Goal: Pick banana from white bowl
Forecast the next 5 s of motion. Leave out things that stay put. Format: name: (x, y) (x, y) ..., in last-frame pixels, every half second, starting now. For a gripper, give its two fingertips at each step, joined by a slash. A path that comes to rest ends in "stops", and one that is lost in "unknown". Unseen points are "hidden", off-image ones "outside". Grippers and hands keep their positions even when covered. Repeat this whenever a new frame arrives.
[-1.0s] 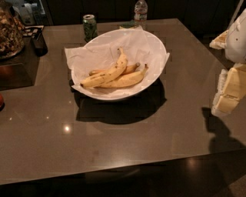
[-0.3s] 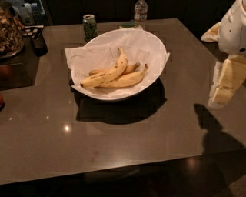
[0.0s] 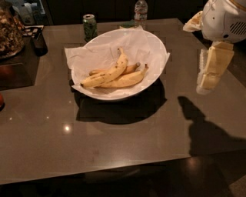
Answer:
robot gripper: (184, 29)/(201, 92) (157, 23)/(179, 79) (136, 28)/(157, 78) (135, 29)/(155, 79) (127, 32)/(146, 78) (119, 36)/(135, 73) (117, 47)/(126, 68) (107, 49)/(120, 76) (100, 54)/(116, 81) (104, 65)/(115, 83) (110, 68)/(117, 82)

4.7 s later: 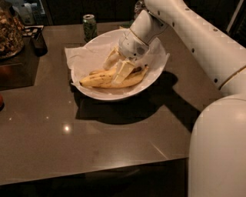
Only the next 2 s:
spotted yellow banana: (110, 74) (114, 73) (121, 67) (130, 57) (139, 48)
robot gripper: (105, 68)/(115, 83) (112, 68)/(118, 82) (120, 62)/(124, 77) (129, 51)/(131, 70) (138, 41)/(138, 62)

